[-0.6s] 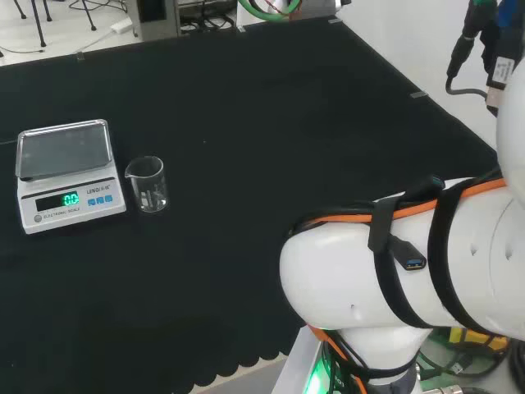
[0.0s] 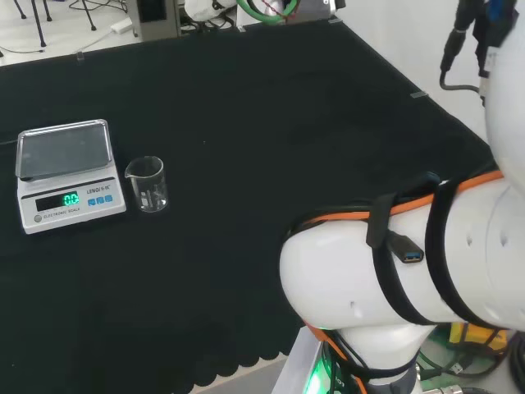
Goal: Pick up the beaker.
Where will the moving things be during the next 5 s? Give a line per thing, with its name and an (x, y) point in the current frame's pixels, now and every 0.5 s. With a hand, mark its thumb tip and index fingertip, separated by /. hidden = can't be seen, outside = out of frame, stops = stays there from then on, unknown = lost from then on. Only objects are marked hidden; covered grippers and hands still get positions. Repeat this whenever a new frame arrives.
clear glass beaker: (148, 185) (148, 185) (148, 185) (148, 185) (148, 185) (148, 185) (148, 185) (150, 185) (155, 187) (161, 188) (159, 177)
robot hand: (191, 13)/(202, 0) (174, 52)/(184, 25) (156, 90)/(166, 49) (139, 129)/(148, 74) (136, 158)/(144, 109) (125, 175)/(128, 128) (130, 191)/(126, 138) (136, 200)/(130, 146) (138, 201)/(137, 152) (139, 201)/(144, 159) (139, 188)/(143, 149)

